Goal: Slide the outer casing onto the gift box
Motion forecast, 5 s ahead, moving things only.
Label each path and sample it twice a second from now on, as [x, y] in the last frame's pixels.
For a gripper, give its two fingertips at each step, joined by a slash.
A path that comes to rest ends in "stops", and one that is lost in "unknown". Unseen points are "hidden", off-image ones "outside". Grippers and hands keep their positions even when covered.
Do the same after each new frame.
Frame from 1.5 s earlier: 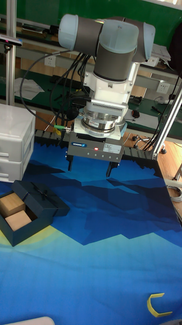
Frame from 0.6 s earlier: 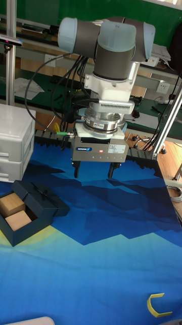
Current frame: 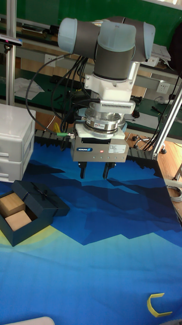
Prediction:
robot gripper: [82, 178]/[105, 179] [84, 179]/[99, 179] [85, 180]/[94, 180] [85, 180]/[89, 181] [81, 181]/[85, 182] [78, 183]/[81, 183] [76, 183]/[79, 184] [74, 184]/[77, 184] [74, 185]/[76, 185] [76, 186]/[79, 186] [79, 186]/[82, 186]

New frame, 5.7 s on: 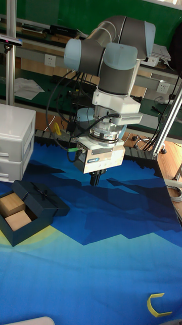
robot gripper: [93, 186]/[96, 185] [87, 185]/[90, 185] [78, 183]/[81, 183] [65, 178]/[68, 179] [52, 174]/[55, 175] [49, 188]/[52, 189] [45, 207]/[48, 208] [42, 221]/[45, 222] [63, 221]/[65, 221] [84, 220]/[86, 220] [81, 213]/[82, 212]

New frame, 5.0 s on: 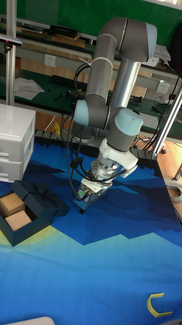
dark blue gift box holding wooden blocks: [21, 216] [21, 216] [21, 216] [21, 216] [21, 216] [20, 217] [19, 217] [18, 218] stops
robot gripper: [81, 213]/[82, 212] [74, 208]/[76, 207] [69, 204]/[70, 203] [63, 201]/[65, 200] [60, 199]/[62, 198] [59, 198]/[60, 198] [58, 198]/[60, 198] [58, 198]/[59, 198] [58, 199]/[59, 198] [57, 202]/[59, 201] [56, 202]/[58, 201]

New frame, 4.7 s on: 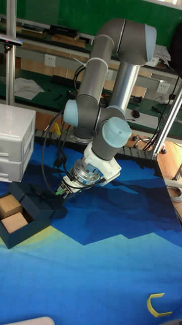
dark blue gift box lid with ribbon: [38, 201] [37, 201] [35, 202] [33, 203] [32, 204] [32, 204] [32, 204] [31, 205] [30, 205] stops
dark blue gift box holding wooden blocks: [18, 218] [17, 218] [15, 219] [13, 220] [12, 220] [12, 220] [11, 221] [10, 221] [10, 221] stops
robot gripper: [57, 203]/[59, 202] [56, 201]/[57, 201] [55, 201]/[56, 200] [54, 200]/[55, 200] [53, 202]/[54, 201] [52, 205]/[53, 205] [51, 206]/[52, 205] [50, 205]/[52, 204] [50, 207]/[52, 206] [51, 210]/[53, 209] [52, 212]/[53, 211]

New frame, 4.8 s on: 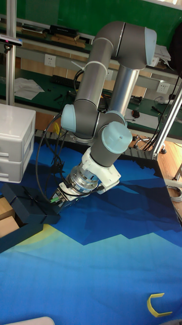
dark blue gift box lid with ribbon: [30, 205] [28, 207] [25, 208] [23, 209] stops
dark blue gift box holding wooden blocks: [10, 221] [7, 223] [4, 224] [3, 225] stops
robot gripper: [52, 212]/[53, 211] [52, 212]/[53, 211] [52, 211]/[53, 211] [53, 212]/[55, 211] [56, 213]/[59, 212] [60, 213]/[62, 214] [60, 215]/[62, 215] [54, 216]/[57, 217] [51, 215]/[54, 216] [48, 212]/[50, 212] [45, 208]/[48, 209]

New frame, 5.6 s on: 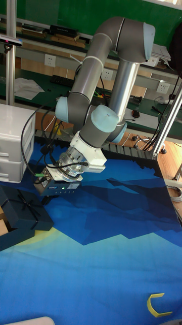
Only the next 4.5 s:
dark blue gift box lid with ribbon: [23, 209] [23, 209] [23, 209] [23, 209] [23, 209] [21, 210] [19, 212] [16, 213] [11, 215] [6, 217]
dark blue gift box holding wooden blocks: [3, 225] [3, 225] [3, 225] [3, 225] [3, 225] [2, 226] [1, 228] [0, 229] stops
robot gripper: [42, 204]/[45, 204] [45, 205]/[47, 206] [44, 207]/[46, 207] [42, 207]/[45, 207] [42, 205]/[44, 206] [40, 204]/[43, 205] [37, 204]/[40, 205] [34, 204]/[37, 205] [29, 203]/[32, 205] [24, 202]/[27, 204]

